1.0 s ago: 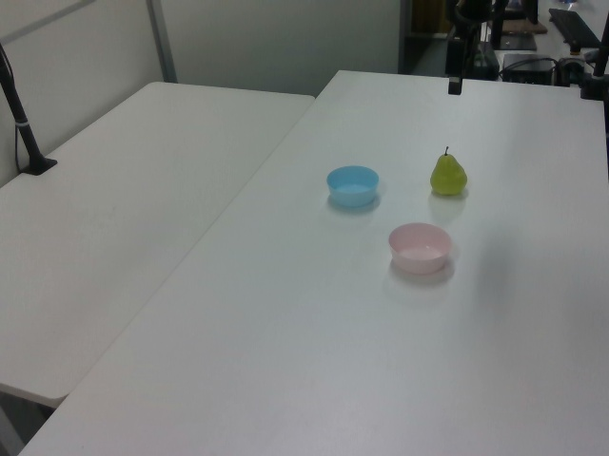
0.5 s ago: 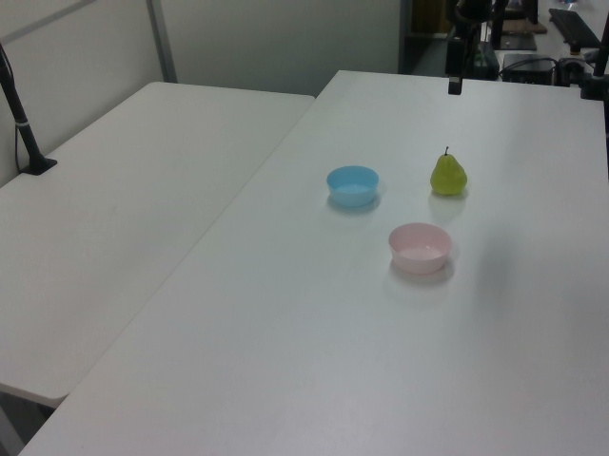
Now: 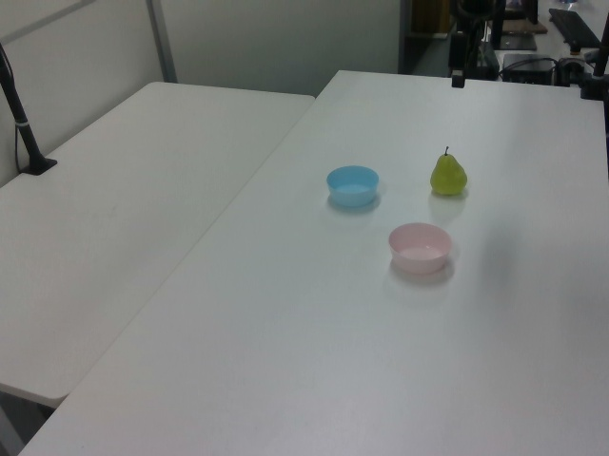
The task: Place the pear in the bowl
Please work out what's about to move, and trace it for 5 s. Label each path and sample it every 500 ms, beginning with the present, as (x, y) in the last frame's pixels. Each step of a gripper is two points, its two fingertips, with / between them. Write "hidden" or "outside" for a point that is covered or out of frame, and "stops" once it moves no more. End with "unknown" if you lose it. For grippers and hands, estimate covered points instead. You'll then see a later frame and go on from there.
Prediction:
green pear: (448, 177) (448, 177) (448, 177) (448, 177) (448, 176) (449, 169) (450, 147) (443, 158) (430, 194) (421, 221) (420, 237)
gripper: (471, 67)/(458, 86) (470, 67)/(463, 85) (460, 118)/(453, 138) (456, 153)/(449, 174) (454, 168)/(449, 185) (454, 164)/(450, 179) (465, 126)/(461, 140) (446, 151)/(441, 167) (436, 188)/(430, 206) (427, 214)/(422, 233) (425, 230)/(420, 250)

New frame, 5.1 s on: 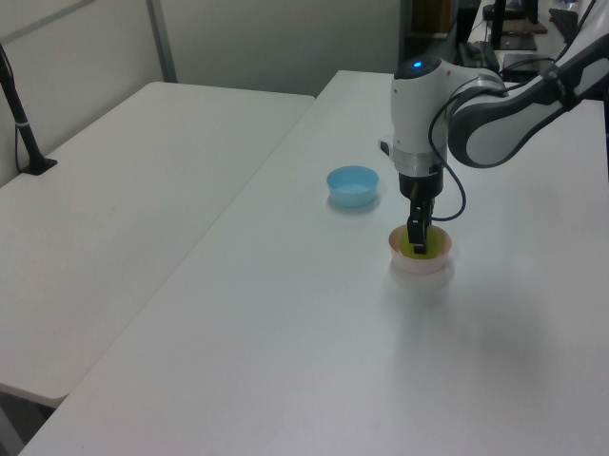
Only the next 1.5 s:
gripper: (425, 232)/(420, 252) (424, 221)/(416, 250) (438, 149)/(429, 175) (460, 74)/(451, 95)

